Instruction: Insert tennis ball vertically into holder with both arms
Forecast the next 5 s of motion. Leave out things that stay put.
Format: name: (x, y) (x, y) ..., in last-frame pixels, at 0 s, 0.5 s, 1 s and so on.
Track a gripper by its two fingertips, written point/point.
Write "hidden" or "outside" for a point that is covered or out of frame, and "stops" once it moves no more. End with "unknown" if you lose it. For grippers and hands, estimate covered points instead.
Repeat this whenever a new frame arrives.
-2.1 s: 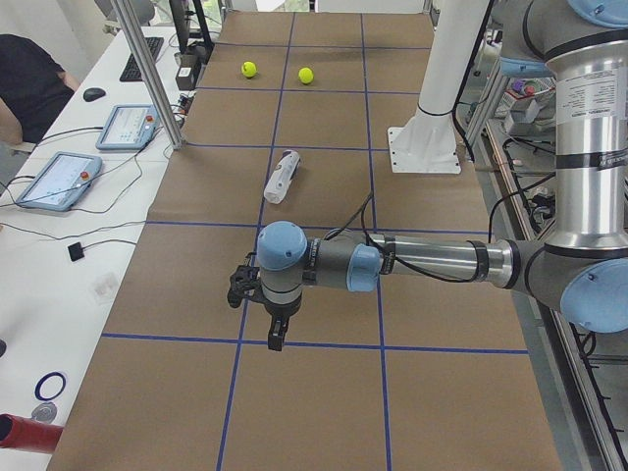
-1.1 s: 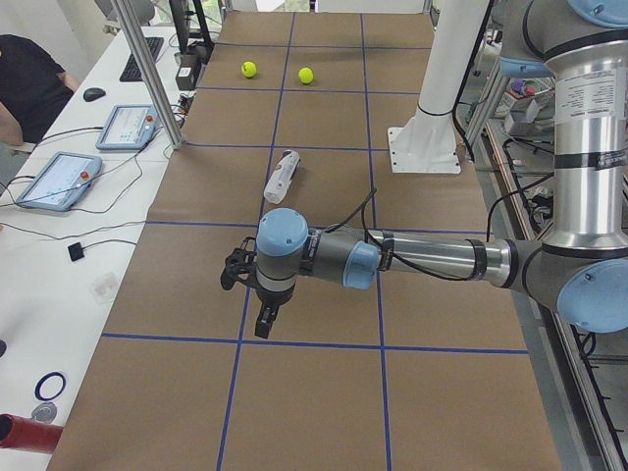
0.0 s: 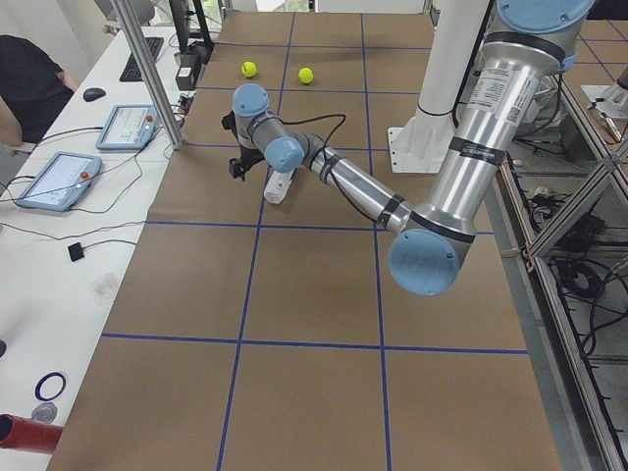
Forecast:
robot's left gripper: (249, 167)/(274, 156) (267, 124)/(292, 125) (280, 131)/(302, 139) (288, 143)/(310, 151) (289, 145)/(309, 153) (284, 147)/(304, 155) (282, 147)/(303, 156) (280, 148)/(301, 157) (280, 151)/(301, 160) stops

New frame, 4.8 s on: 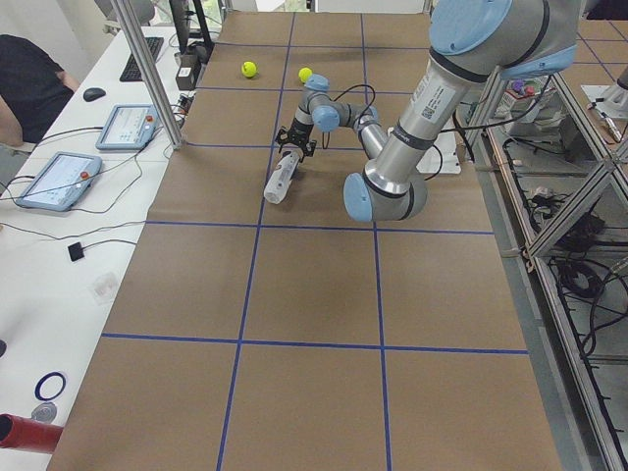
clear tennis ball can: (283, 176) (278, 163) (274, 150) (272, 137) (279, 125) (283, 118) (283, 123) (283, 128) (284, 133) (285, 139) (286, 139)
robot's left gripper: (281, 153)/(301, 162) (282, 155)/(298, 162) (276, 140)/(293, 148) (272, 110)/(289, 118) (274, 91)/(291, 91) (275, 96)/(292, 91) (275, 111)/(291, 104) (275, 114)/(291, 105) (274, 122)/(290, 113) (273, 124)/(292, 114) (275, 112)/(295, 101)

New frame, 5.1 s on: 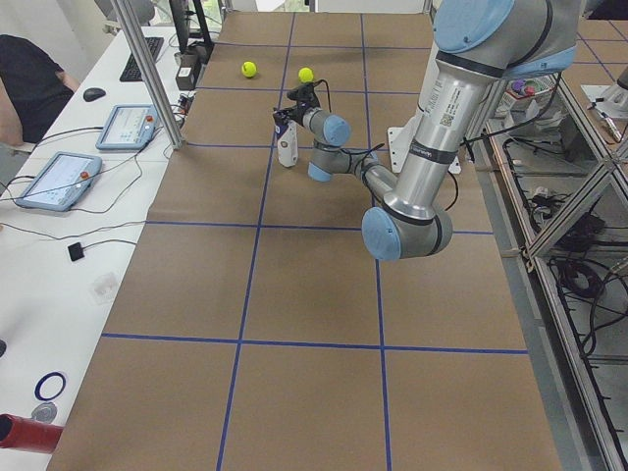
yellow tennis ball: (305, 76) (305, 76) (305, 76) (305, 76) (305, 76) (305, 76) (305, 75) (304, 74) (295, 63) (286, 52) (284, 50)
robot's left gripper: (275, 108)/(296, 96) (271, 120)/(293, 109) (272, 165)/(293, 152) (277, 175)/(297, 162) (276, 171)/(296, 158) (276, 170)/(296, 157) (276, 169)/(296, 157) (276, 168)/(296, 156) (283, 164)/(302, 152) (293, 156)/(310, 146) (291, 155)/(308, 144)
robot's right gripper: (307, 6)/outside (304, 4)/outside (300, 19)/(303, 13) (302, 52)/(304, 44) (302, 71)/(302, 62) (305, 77)/(304, 68) (307, 80)/(306, 71) (306, 79)/(305, 72) (296, 66)/(296, 60) (285, 57)/(285, 53) (282, 55)/(281, 50)

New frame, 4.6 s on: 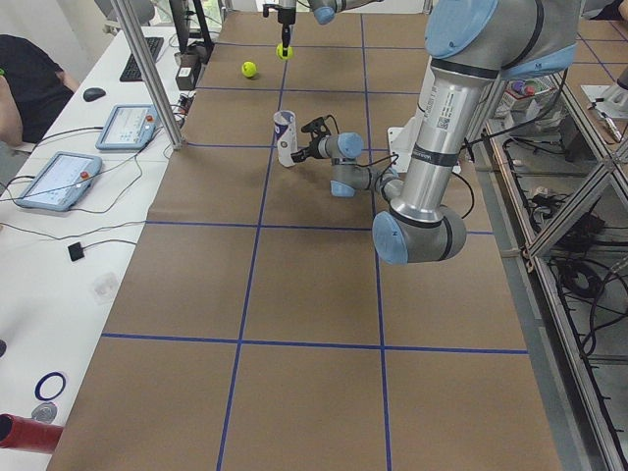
yellow tennis ball: (285, 51) (283, 50) (282, 49) (282, 48) (282, 48) (281, 48) (279, 52) (277, 56) (277, 63) (280, 75) (281, 86)
robot's left gripper: (293, 156)/(310, 145) (291, 154)/(308, 144) (288, 150)/(304, 140) (284, 155)/(300, 144) (282, 152)/(298, 142) (279, 152)/(294, 142) (277, 155)/(292, 145) (277, 152)/(292, 142) stops
robot's right gripper: (285, 57)/(285, 52) (282, 54)/(281, 50) (282, 54)/(281, 50) (282, 54)/(281, 50) (282, 54)/(281, 50) (281, 54)/(281, 50) (278, 53)/(278, 50) (273, 56)/(274, 53) (276, 69)/(277, 67) (282, 82)/(283, 79) (278, 91)/(279, 87)

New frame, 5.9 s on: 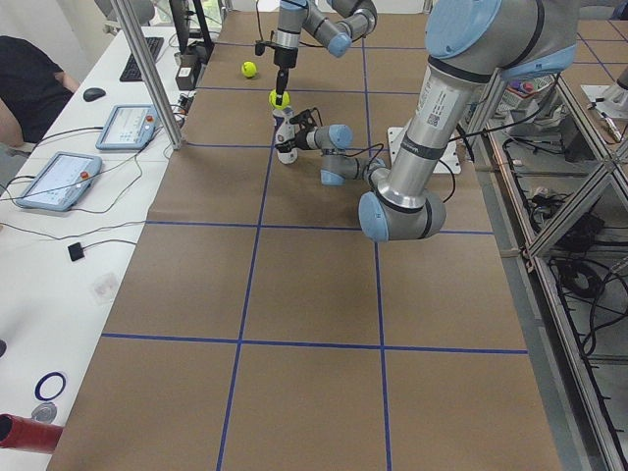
yellow tennis ball: (280, 99) (284, 128) (287, 154) stops
robot's right gripper: (277, 105)/(279, 100) (279, 105)/(281, 99) (279, 102)/(281, 95) (279, 100)/(282, 93) (269, 89)/(272, 81) (255, 70)/(256, 59) (242, 64)/(241, 52) (241, 62)/(237, 50) (246, 67)/(241, 54) (250, 74)/(246, 61) (250, 74)/(247, 65)

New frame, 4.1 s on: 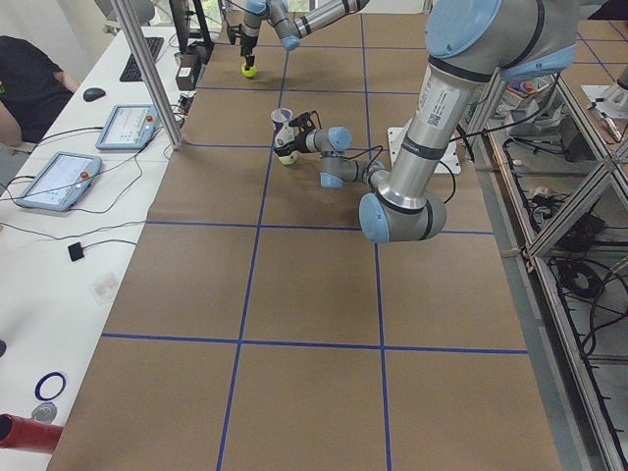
yellow tennis ball: (249, 70) (245, 65) (240, 59) (243, 63) (254, 76) (265, 89) (277, 97) (282, 112) (283, 129) (284, 140) (284, 140)
robot's right gripper: (247, 70)/(242, 57) (251, 75)/(247, 62) (248, 71)/(244, 62) (236, 59)/(234, 52) (246, 76)/(247, 70) (262, 92)/(265, 87) (277, 103)/(279, 97) (281, 108)/(283, 101) (282, 108)/(284, 99) (284, 104)/(286, 96) (286, 100)/(287, 92)

